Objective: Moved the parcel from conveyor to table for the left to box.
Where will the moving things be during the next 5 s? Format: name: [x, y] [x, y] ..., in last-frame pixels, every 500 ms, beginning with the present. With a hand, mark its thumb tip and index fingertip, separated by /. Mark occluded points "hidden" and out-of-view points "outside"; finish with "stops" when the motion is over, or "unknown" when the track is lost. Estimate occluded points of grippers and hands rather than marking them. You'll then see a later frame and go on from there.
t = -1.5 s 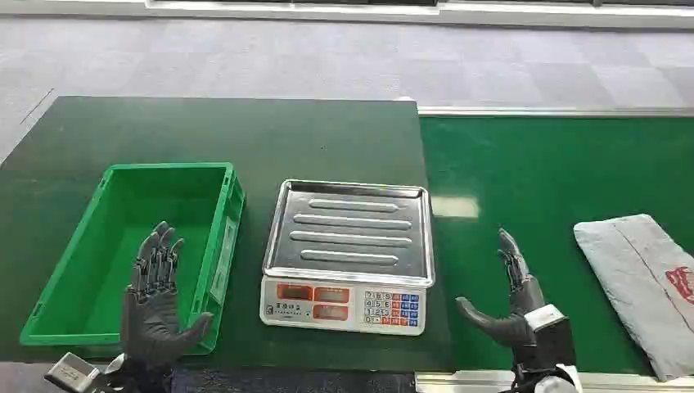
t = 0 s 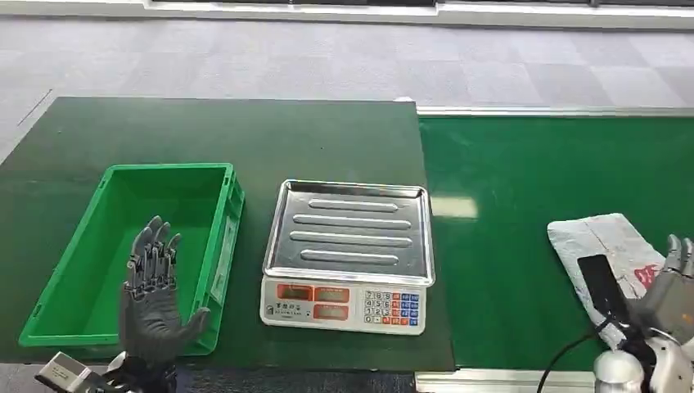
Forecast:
grey plastic parcel: [616, 283] [621, 291] [593, 278] [514, 231] [435, 184] [378, 183] [326, 193] [324, 206] [334, 218] [344, 219] [354, 219]
left robot hand: [206, 311]/[178, 236] [216, 303]/[193, 229] [225, 296]/[206, 223] [234, 290]/[215, 216] [243, 284]/[225, 209] [246, 278]/[228, 205] [247, 273]/[229, 201] [265, 251]/[238, 180] [286, 224]/[250, 154] [310, 222]/[281, 173] [335, 221]/[312, 193]
right robot hand: [625, 301]/[673, 237] [618, 308]/[663, 272] [584, 291]/[620, 267] [509, 238]/[528, 203] [434, 184]/[436, 139] [380, 170]/[372, 123] [331, 166]/[314, 119] [342, 194]/[343, 139] [368, 231]/[395, 164] [402, 234]/[447, 166] [436, 237]/[499, 168]

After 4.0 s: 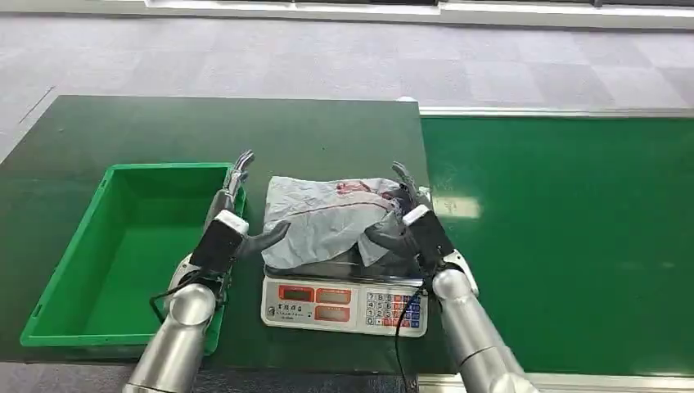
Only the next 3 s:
grey plastic parcel: [334, 218] [344, 219] [354, 219] [350, 192] [261, 188] [196, 222] [178, 233]
left robot hand: [286, 224]/[250, 154] [310, 222]/[281, 173] [335, 221]/[312, 193] [313, 220]/[298, 190] [229, 224]/[203, 187] [175, 253]/[119, 206] [162, 258]/[79, 216]
right robot hand: [368, 231]/[395, 164] [402, 234]/[447, 166] [436, 237]/[499, 168] [464, 242]/[542, 174] [492, 260]/[577, 197] [504, 273]/[594, 211] [504, 273]/[594, 211]

